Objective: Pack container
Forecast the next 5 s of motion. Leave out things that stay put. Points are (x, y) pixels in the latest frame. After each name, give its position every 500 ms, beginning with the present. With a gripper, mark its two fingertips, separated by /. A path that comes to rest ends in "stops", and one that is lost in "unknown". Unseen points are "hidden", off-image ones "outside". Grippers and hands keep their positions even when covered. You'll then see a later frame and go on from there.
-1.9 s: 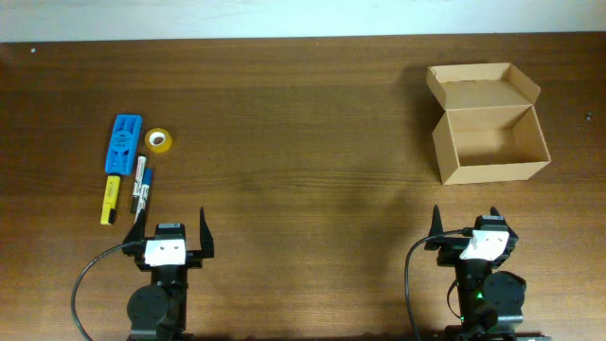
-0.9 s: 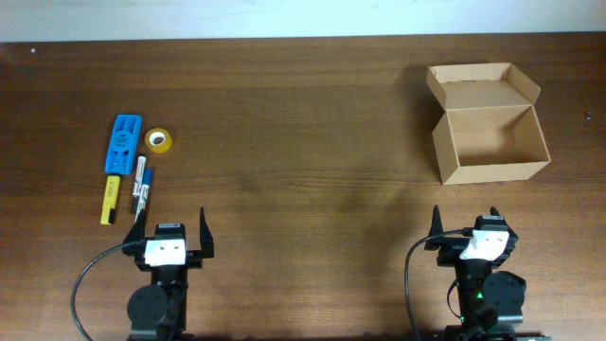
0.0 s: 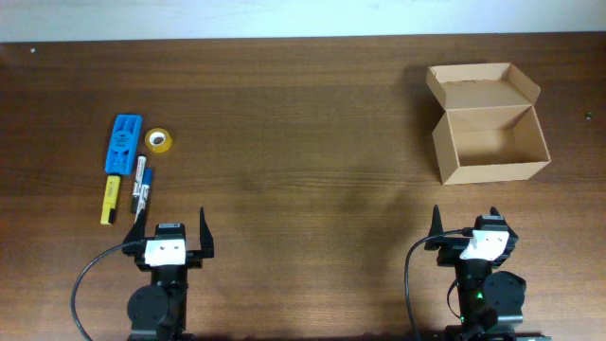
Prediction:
open cardboard box: (489, 124) (489, 124) (489, 124) (489, 124) (489, 124) (489, 124) (489, 124) (486, 119) (453, 96) (329, 66) (287, 88)
robot's right gripper: (439, 208)/(491, 209) (435, 208)/(487, 209) (424, 208)/(471, 207) (432, 140)/(484, 143) (495, 75)/(551, 86) (534, 110)/(576, 125) (527, 126)/(561, 137) (534, 143)/(534, 143) (507, 111)/(507, 111) (379, 99)/(380, 99) (326, 119)/(326, 119)

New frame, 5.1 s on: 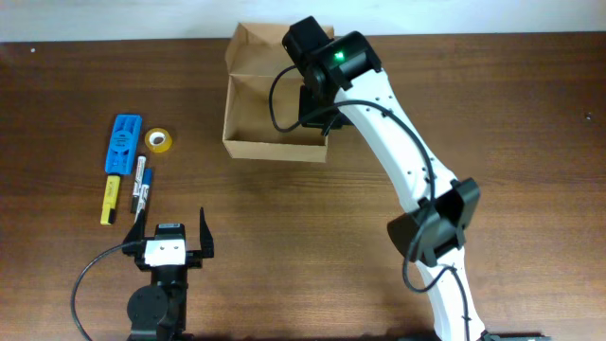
open cardboard box: (278, 93) (277, 115) (277, 120) (277, 121) (283, 121) stops
robot's left gripper: (145, 211)/(199, 209) (145, 211)/(199, 209) (145, 211)/(199, 209) (145, 211)/(199, 209) (145, 211)/(199, 209) (145, 211)/(199, 209) (135, 231)/(191, 227) (106, 205)/(168, 195) (98, 148)/(160, 151) (85, 173)/(133, 165) (66, 137)/(115, 137)
robot's right gripper: (327, 122)/(327, 122) (321, 139)/(321, 139) (316, 139)/(324, 139) (319, 140)/(338, 139) (462, 63)/(493, 73) (536, 88)/(582, 110) (488, 139)/(534, 159) stops

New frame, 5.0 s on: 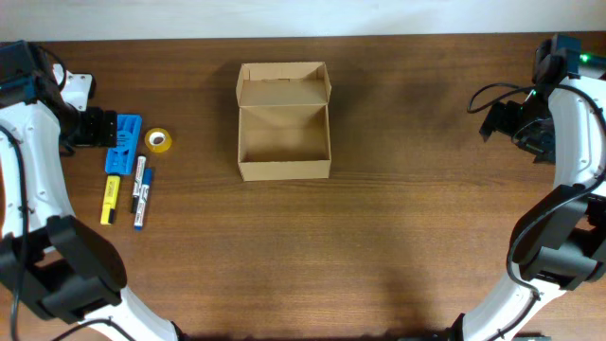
open cardboard box: (284, 121) (284, 121) (284, 121) (285, 121) (300, 122) (341, 123) stops
blue plastic block: (123, 144) (123, 144) (123, 144) (168, 136) (214, 125) (230, 117) stops
yellow tape roll: (158, 140) (158, 140) (158, 140) (257, 112) (348, 86) hidden hidden hidden hidden hidden hidden
black-capped marker: (138, 184) (138, 184) (138, 184) (183, 187) (233, 198) (262, 221) stops
blue-capped marker: (143, 199) (143, 199) (143, 199) (164, 209) (188, 227) (205, 263) (223, 296) (236, 322) (239, 327) stops
robot's left gripper: (66, 137)/(115, 137) (86, 145)/(128, 145) (97, 148)/(136, 146) (122, 147)/(145, 146) (131, 150)/(131, 150) (112, 130)/(122, 129) (112, 133)/(127, 132) (107, 128)/(128, 125) (54, 88)/(97, 85) (31, 87)/(84, 82) outside/(58, 87)

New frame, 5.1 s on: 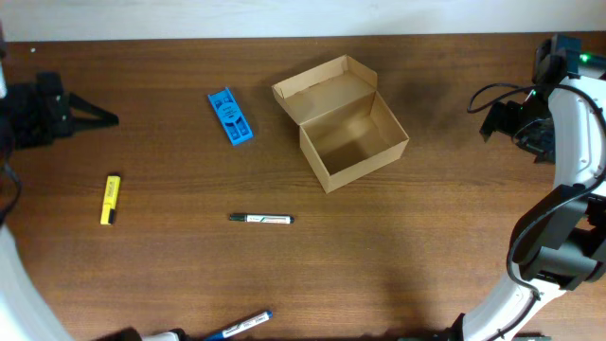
robot's left gripper: outside/(54, 91) outside/(39, 113) outside/(64, 155) stops

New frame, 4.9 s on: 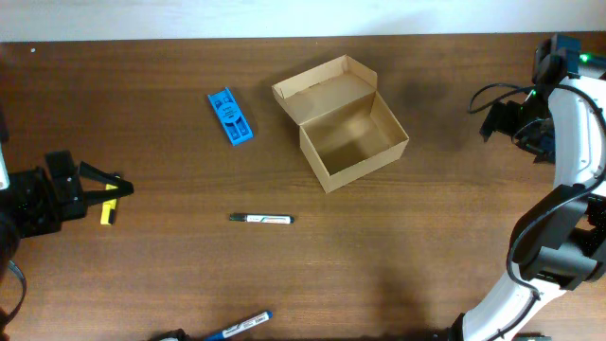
yellow tape roll: hidden hidden (257, 250) (249, 236) (244, 228) stops
black-capped marker: (261, 219) (261, 219) (262, 215) (266, 194) (270, 179) (271, 173) stops
robot's left gripper: outside/(66, 157) outside/(66, 157) outside/(66, 157) outside/(66, 157) outside/(66, 157) outside/(66, 157) outside/(68, 161) outside/(78, 184) outside/(93, 194) (32, 179)/(113, 171) (93, 193)/(168, 199)

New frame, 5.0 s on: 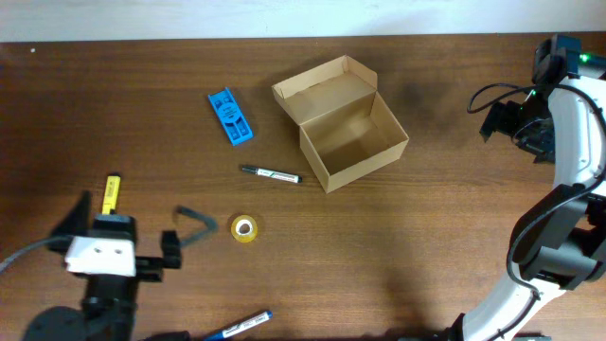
robot's left gripper: (93, 193)/(168, 199) (146, 204)/(205, 213) (163, 211)/(215, 220) stops
robot's right gripper: (488, 140)/(534, 160) (488, 140)/(534, 160) (488, 140)/(534, 159) (488, 140)/(534, 160) (488, 140)/(534, 160) (488, 140)/(534, 160) (498, 129)/(546, 150) (550, 121)/outside (564, 192)/outside (517, 185)/(578, 208) (472, 189)/(519, 206)

